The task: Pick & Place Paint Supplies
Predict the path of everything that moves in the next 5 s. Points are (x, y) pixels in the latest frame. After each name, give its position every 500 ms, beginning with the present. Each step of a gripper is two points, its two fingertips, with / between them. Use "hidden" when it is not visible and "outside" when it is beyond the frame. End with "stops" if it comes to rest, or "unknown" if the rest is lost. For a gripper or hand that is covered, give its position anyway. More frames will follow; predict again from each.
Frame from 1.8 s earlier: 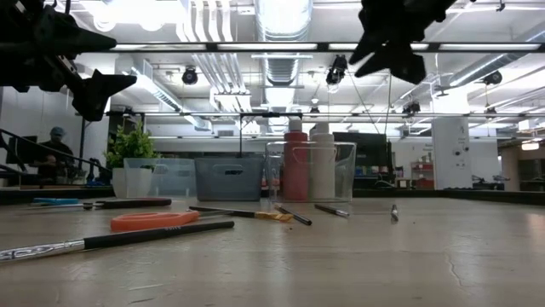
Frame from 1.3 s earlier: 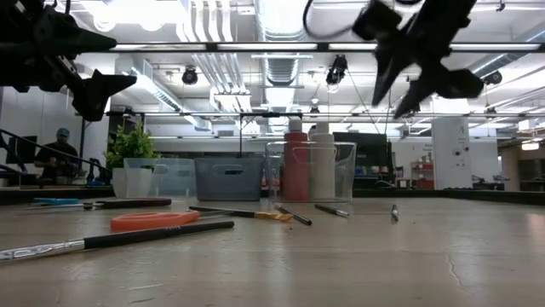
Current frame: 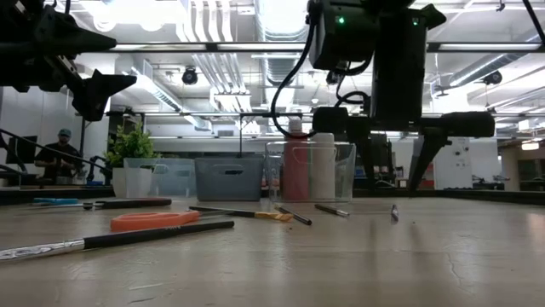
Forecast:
thin black paintbrush: (394, 213) (394, 213) (395, 213) (397, 214) (394, 209) (357, 175) (300, 124) (251, 86) (233, 101) (221, 120) (224, 130)
robot's right gripper: (376, 193)/(408, 195) (378, 210)/(411, 214) (382, 211)/(411, 215) (397, 214)/(398, 214) (394, 212)/(394, 212) (358, 183)/(358, 183) (298, 118)/(299, 118) (242, 62)/(242, 62) (230, 76)/(230, 76) (217, 112)/(217, 112) (221, 120)/(222, 120)

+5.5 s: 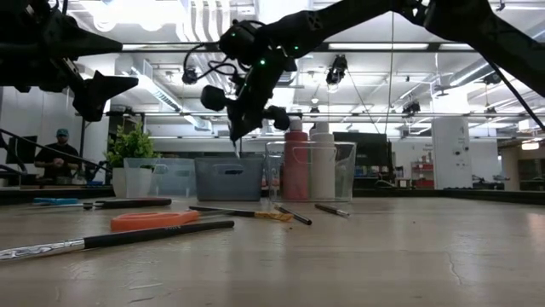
robot's right gripper: (231, 138)/(232, 138) (234, 145)/(235, 146) (230, 143)/(237, 145) (215, 91)/(222, 94) (288, 66)/(295, 69) (333, 118)/(343, 119) (322, 167)/(333, 169) (319, 185)/(330, 189) (324, 195)/(335, 199) (317, 208)/(329, 211) (319, 210)/(330, 210)

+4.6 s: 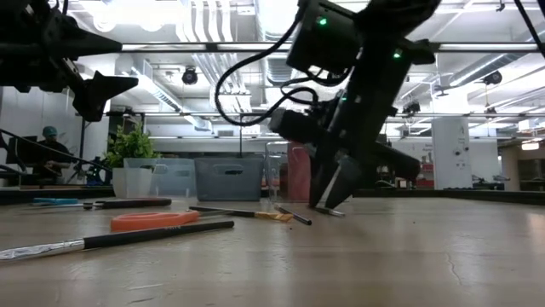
small black paintbrush with silver ferrule: (329, 211) (330, 211) (331, 211) (326, 201) (301, 156) (276, 110) (258, 93) (250, 118) (241, 143) (237, 159) hidden
robot's left gripper: (138, 82)/(122, 48) (138, 81)/(122, 48) (138, 82)/(122, 48) (138, 82)/(122, 48) (138, 82)/(122, 48) (138, 81)/(122, 48) (138, 82)/(122, 49) (138, 85)/(122, 52) (140, 92)/(125, 61) stops
robot's right gripper: (314, 212)/(326, 214) (319, 211)/(331, 212) (323, 211)/(324, 211) (323, 211)/(325, 211) (310, 160)/(311, 160) (264, 90)/(265, 91) (247, 88)/(248, 88) (228, 123)/(229, 124) (228, 145)/(229, 145) (230, 155)/(232, 156) (225, 153)/(233, 155)

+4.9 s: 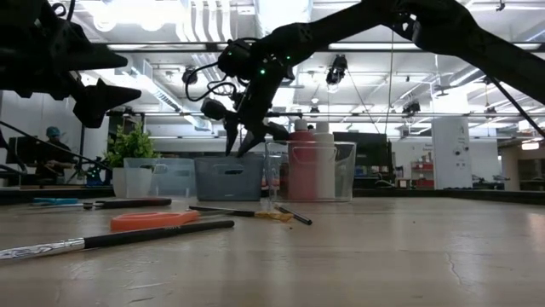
large black paintbrush with silver ferrule: (111, 240) (111, 240) (111, 240) (111, 240) (111, 240) (111, 240) (111, 240) (111, 240) (130, 242) (127, 242) (124, 241)
robot's left gripper: (140, 94)/(127, 64) (140, 94)/(127, 64) (140, 94)/(127, 64) (140, 94)/(127, 64) (140, 94)/(127, 64) (140, 96)/(127, 67) (141, 99)/(128, 70) (141, 103)/(128, 75) stops
robot's right gripper: (227, 154)/(235, 157) (211, 118)/(218, 121) (194, 51)/(202, 55) (197, 17)/(205, 23) outside outside (172, 122)/(163, 129) (162, 189)/(152, 189) (192, 226)/(180, 224) (190, 230)/(180, 225) (207, 241)/(195, 235)

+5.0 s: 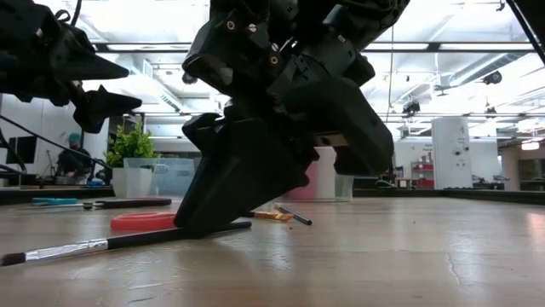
large black paintbrush with silver ferrule: (124, 241) (126, 240) (140, 235) (170, 105) (207, 58) (241, 39) (241, 92) (230, 132) (224, 153) hidden hidden
robot's left gripper: (141, 103)/(128, 75) (141, 103)/(128, 75) (141, 103)/(128, 75) (141, 103)/(128, 75) (141, 103)/(128, 75) (141, 103)/(128, 75) (141, 103)/(129, 75) (143, 104)/(135, 79) (143, 107)/(135, 82) stops
robot's right gripper: (207, 241)/(195, 235) (208, 244)/(207, 244) (203, 218)/(203, 218) (189, 104)/(189, 104) (221, 11)/(221, 11) (245, 33)/(245, 33) (243, 96)/(243, 96) (229, 135)/(229, 135) (223, 149)/(223, 149) (220, 149)/(229, 151) (205, 107)/(214, 110)

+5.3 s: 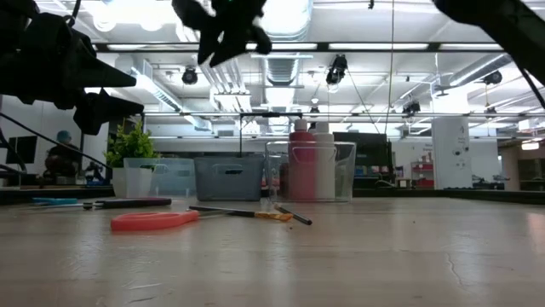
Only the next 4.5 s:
robot's left gripper: (143, 108)/(136, 83) (143, 108)/(136, 83) (143, 108)/(136, 83) (143, 108)/(136, 83) (143, 108)/(136, 83) (143, 108)/(136, 83) (135, 93)/(120, 52) (151, 61)/(134, 27) (207, 75)/(201, 50) (256, 96)/(242, 72)
robot's right gripper: (203, 63)/(212, 65) outside outside (424, 4)/(418, 16) (427, 9)/(422, 21) stops

